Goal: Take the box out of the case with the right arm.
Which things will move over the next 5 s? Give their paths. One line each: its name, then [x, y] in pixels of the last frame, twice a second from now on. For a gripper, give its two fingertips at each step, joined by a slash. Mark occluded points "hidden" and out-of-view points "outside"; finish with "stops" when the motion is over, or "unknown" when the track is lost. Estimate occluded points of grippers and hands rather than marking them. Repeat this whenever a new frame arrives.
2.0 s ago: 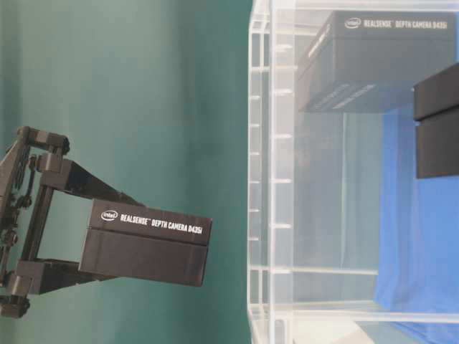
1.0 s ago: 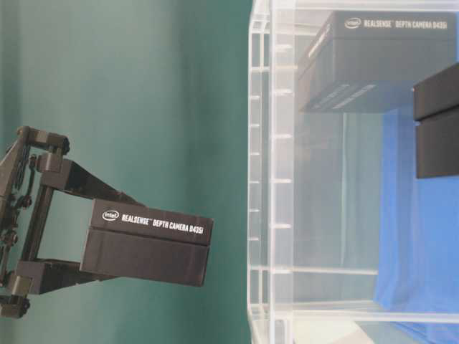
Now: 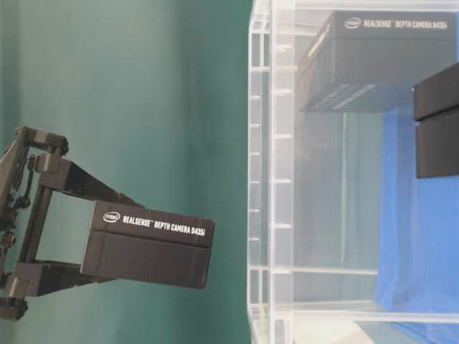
black RealSense camera box: [148, 245] [127, 274] [96, 301] [124, 315] [196, 324] [311, 331] [422, 325] [443, 315] stops
robot's right gripper: [119, 269]/[133, 208] [104, 291]/[121, 218] [61, 332]/[90, 230] outside/[75, 226] outside/[105, 233] outside/[248, 243] outside/[451, 275] outside outside outside outside

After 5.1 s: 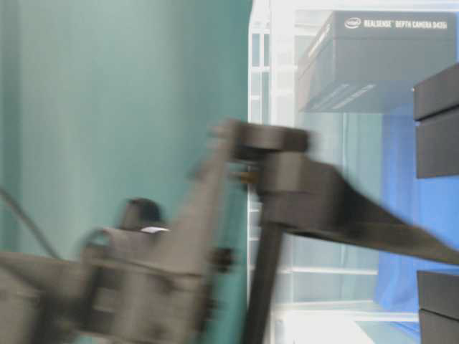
robot's right gripper: outside/[444, 248] outside/[221, 198] [210, 301]/[213, 158] [190, 121]/outside outside outside outside outside outside outside [205, 32]/outside

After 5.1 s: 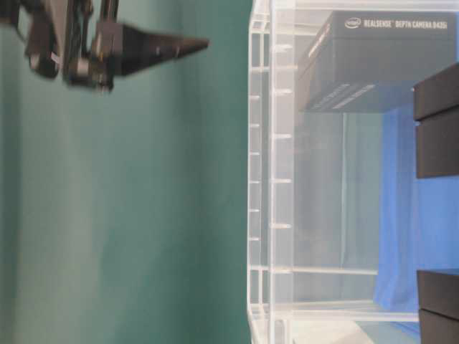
robot's right gripper: [203, 54]/outside [206, 106]/[211, 28] [210, 105]/[213, 27] [211, 106]/[214, 27] [211, 107]/[214, 29] [212, 114]/[217, 34] [219, 115]/[223, 32] [247, 114]/[251, 32] [308, 112]/[309, 32] [335, 116]/[336, 35] [334, 107]/[336, 47]

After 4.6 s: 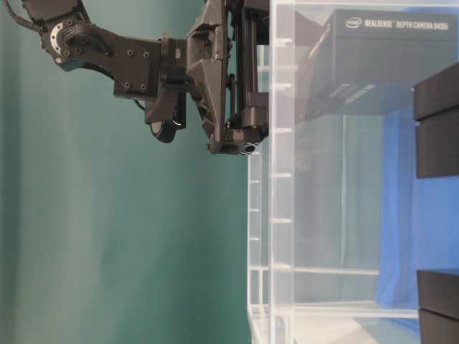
black RealSense camera box: [378, 62] [373, 62] [369, 63] [364, 63] [258, 54] [183, 46] [152, 41] [147, 40] stops
robot's right gripper: [335, 116]/[336, 35] [334, 105]/[336, 46] [333, 107]/[335, 47] [309, 106]/[310, 45] [203, 93]/[204, 32] [135, 87]/[135, 25] [117, 82]/[117, 20] stops

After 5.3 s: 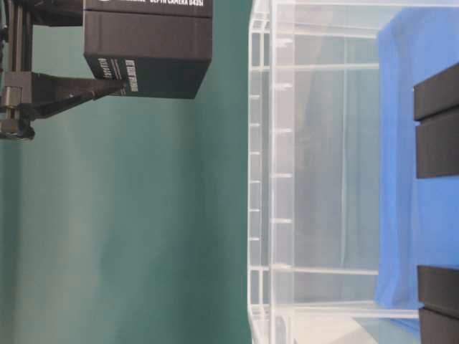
black RealSense camera box: [148, 40] [148, 40] [148, 40] [135, 28] [122, 16] [118, 6] [146, 2] [214, 2] [357, 2] [413, 3] [431, 2]
robot's right gripper: [117, 82]/[117, 21] [117, 82]/[117, 20] [117, 82]/[117, 20] [115, 82]/[115, 20] [92, 70]/outside outside outside outside outside outside outside

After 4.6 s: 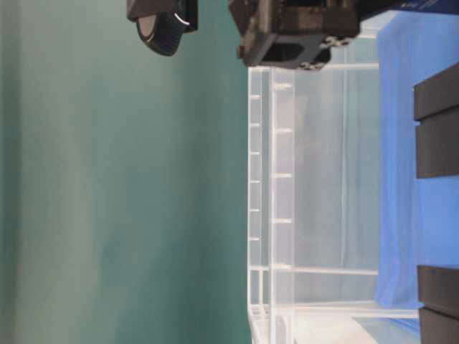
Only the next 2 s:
black RealSense camera box: [427, 3] [432, 2] [436, 1] stops

